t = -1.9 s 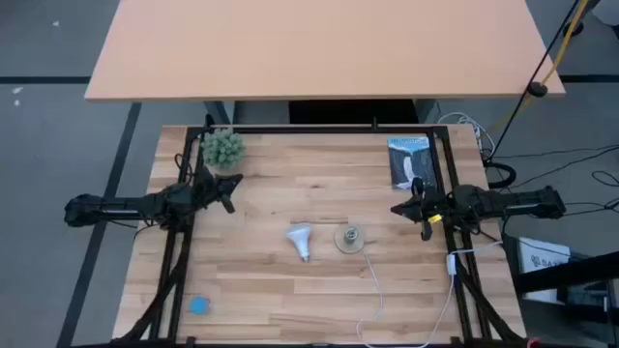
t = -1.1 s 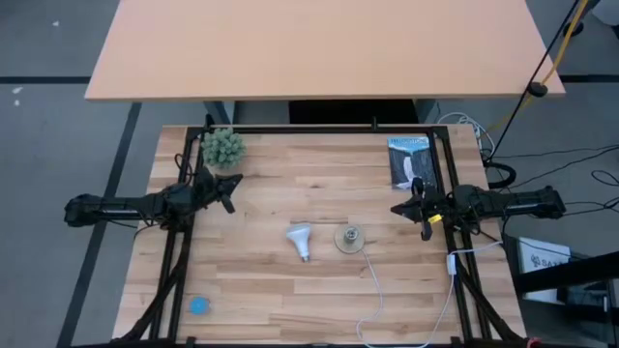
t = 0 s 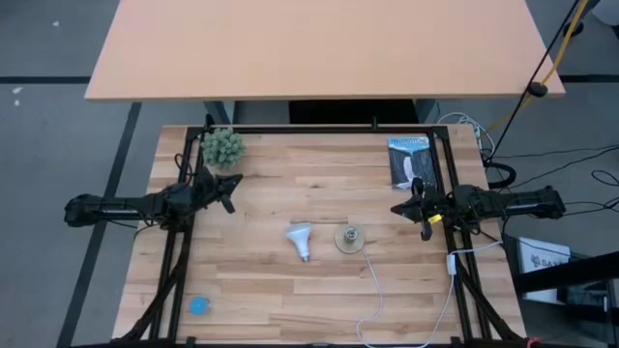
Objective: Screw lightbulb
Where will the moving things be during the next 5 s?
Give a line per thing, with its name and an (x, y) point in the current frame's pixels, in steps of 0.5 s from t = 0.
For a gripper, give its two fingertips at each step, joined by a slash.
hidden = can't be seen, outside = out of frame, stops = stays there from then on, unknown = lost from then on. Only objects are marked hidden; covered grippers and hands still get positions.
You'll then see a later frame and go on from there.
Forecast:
robot's left gripper: (243, 176)/(243, 176) (243, 176)/(243, 176) (243, 176)/(243, 176) (243, 176)/(243, 176) (243, 176)/(243, 176) (245, 179)/(246, 179) (253, 179)/(253, 179) (273, 231)/(273, 231) (265, 259)/(266, 259) (266, 257)/(267, 257) (266, 262)/(276, 266)

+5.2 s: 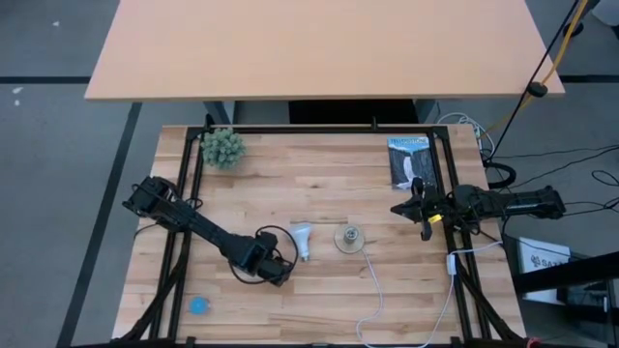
robot's left gripper: (266, 260)/(279, 265) (275, 262)/(287, 265) (306, 250)/(314, 251) (303, 258)/(310, 258) (297, 261)/(304, 261) (309, 255)/(315, 255) (304, 250)/(311, 251) (296, 260)/(303, 262) (280, 266)/(287, 268) stops

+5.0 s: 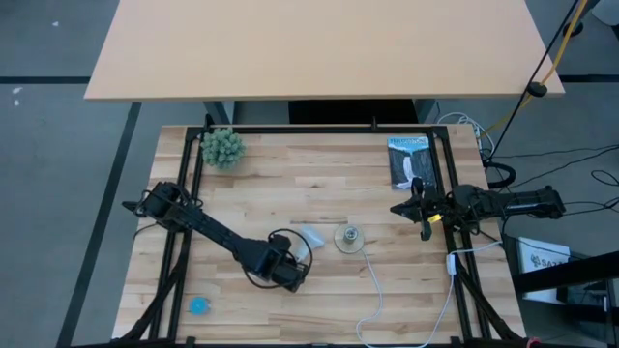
white light bulb: (308, 242) (317, 252) (321, 264) (324, 276) (328, 285) (333, 281) (346, 259) (355, 240) (357, 230) stops
robot's left gripper: (283, 263)/(291, 266) (282, 264)/(299, 270) (298, 268)/(314, 277) (314, 265)/(320, 284) (322, 275)/(321, 296) (328, 277)/(328, 287) (345, 263)/(348, 273) (357, 225)/(361, 235) stops

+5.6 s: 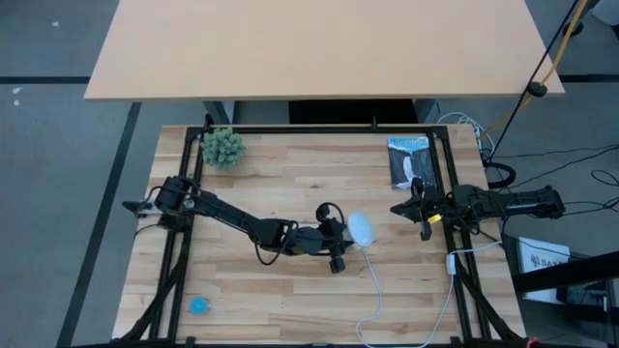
white light bulb: (357, 230) (356, 221) (356, 212) (345, 211) (348, 211) (358, 210) (358, 209) (359, 210) stops
robot's left gripper: (356, 226)/(359, 237) (356, 220)/(360, 231) (357, 210)/(361, 220) (345, 208)/(347, 218) (352, 211)/(355, 221) (362, 207)/(364, 217) (362, 207)/(364, 217) (362, 209)/(364, 220) (362, 210)/(364, 220) (361, 208)/(364, 222) (367, 216)/(370, 230)
robot's right gripper: (390, 209)/(390, 209) (390, 209)/(390, 209) (390, 209)/(390, 209) (390, 209)/(390, 209) (390, 209)/(390, 209) (391, 217)/(391, 217) (390, 227)/(390, 227) (377, 232)/(377, 232) (374, 222)/(376, 218) (373, 222)/(375, 215) (376, 241)/(377, 234)

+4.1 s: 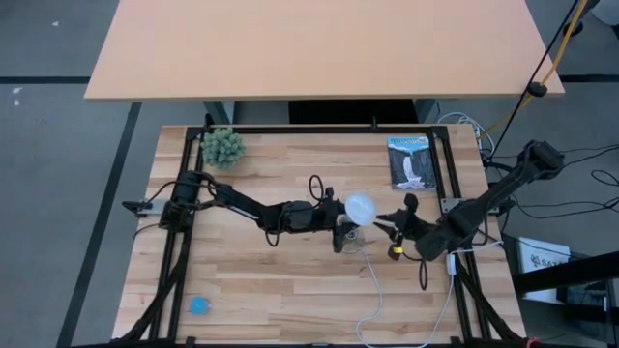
white light bulb: (359, 212) (356, 213) (360, 216) (363, 220) (362, 224) (363, 225) (364, 225) (363, 226) (359, 227) (355, 227) (353, 228)
robot's left gripper: (362, 209)/(365, 221) (361, 209)/(364, 223) (367, 214)/(371, 228) (368, 217)/(371, 230) (367, 219)/(371, 233) (366, 220)/(369, 234) (366, 220)/(369, 234) (366, 220)/(369, 234) (364, 222)/(366, 237) stops
robot's right gripper: (373, 222)/(375, 217) (373, 224)/(375, 217) (381, 241)/(382, 234) (383, 230)/(386, 224) (379, 237)/(381, 230) (376, 236)/(378, 229) (374, 233)/(376, 226) (372, 234)/(374, 227) (370, 234)/(371, 227) stops

